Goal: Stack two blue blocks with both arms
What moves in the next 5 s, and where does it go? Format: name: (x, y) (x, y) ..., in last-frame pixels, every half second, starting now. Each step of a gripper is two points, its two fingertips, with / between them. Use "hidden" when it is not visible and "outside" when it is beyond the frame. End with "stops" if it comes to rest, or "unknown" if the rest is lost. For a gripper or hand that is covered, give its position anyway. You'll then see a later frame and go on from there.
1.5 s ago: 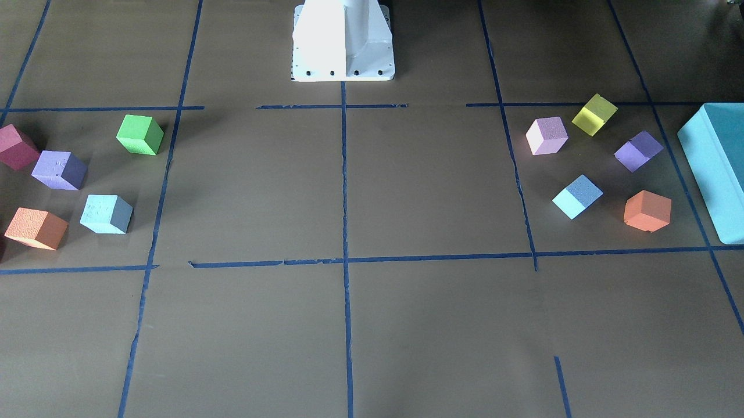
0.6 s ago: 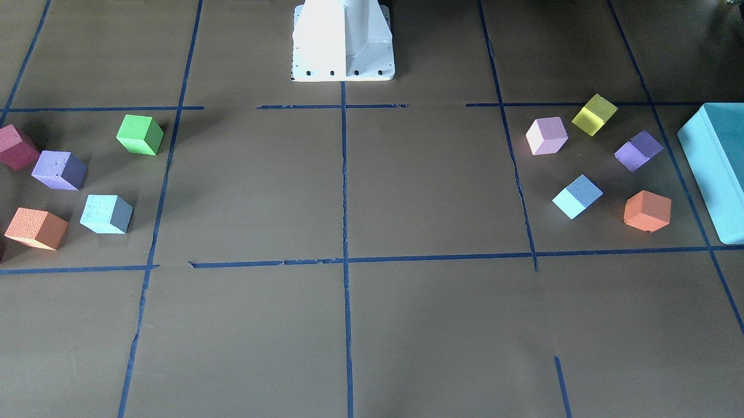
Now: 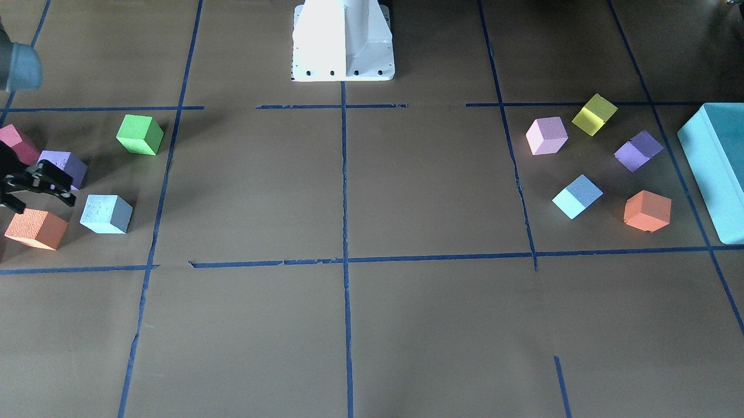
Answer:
light blue block: (107, 214) (107, 214) (107, 214) (108, 214) (120, 215) (215, 212) (311, 209) (331, 205) (340, 201) (345, 199) (345, 199)
robot's right gripper: (70, 203)/(23, 210) (119, 220)/(75, 227) (120, 220)/(75, 225) (125, 215)/(81, 221) (132, 214)/(97, 219) (190, 221)/(165, 226) (321, 211)/(296, 213) (360, 205)/(336, 204) (359, 201)/(335, 201) (360, 201)/(317, 203) (193, 234)/(139, 246)

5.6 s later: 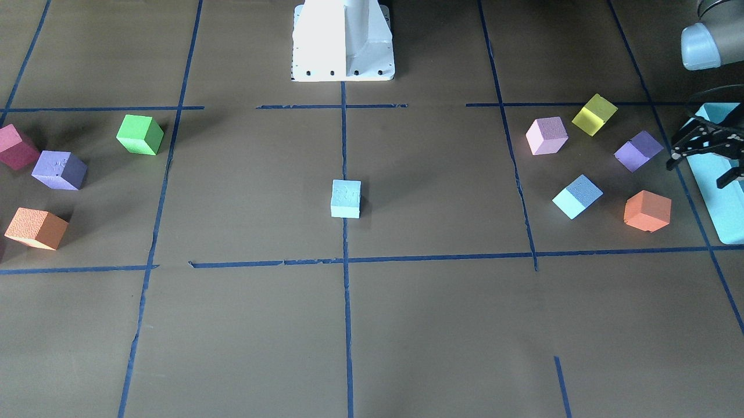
light blue block: (577, 196) (577, 196) (577, 196) (577, 196) (577, 196) (579, 199) (553, 193) (491, 175) (428, 157) (382, 172) (348, 185)
robot's left gripper: (716, 186)/(669, 169) (611, 201)/(573, 179) (593, 201)/(558, 176) (596, 202)/(562, 177) (599, 206)/(566, 182) (597, 212)/(564, 190) (585, 210)/(564, 196) (544, 198)/(520, 190) (445, 158)/(419, 157) (381, 172)/(355, 172) (362, 186)/(337, 186)

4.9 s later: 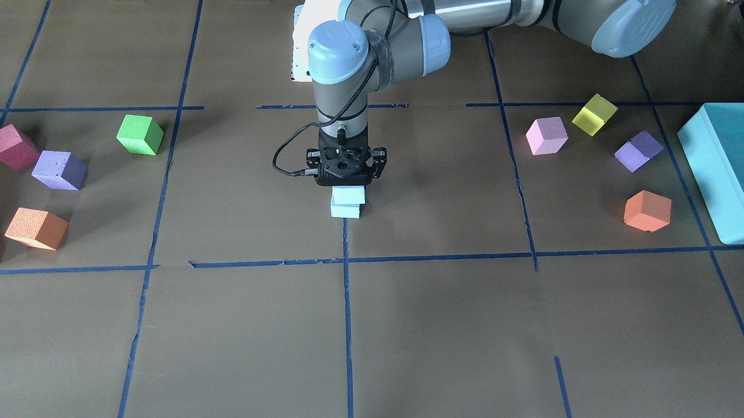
robot's left gripper: (363, 186)/(337, 186) (362, 184)/(337, 183) (357, 184)/(332, 184) (364, 184)/(325, 183) (394, 172)/(348, 168) (568, 150)/(518, 139) outside/(694, 131) outside outside outside outside

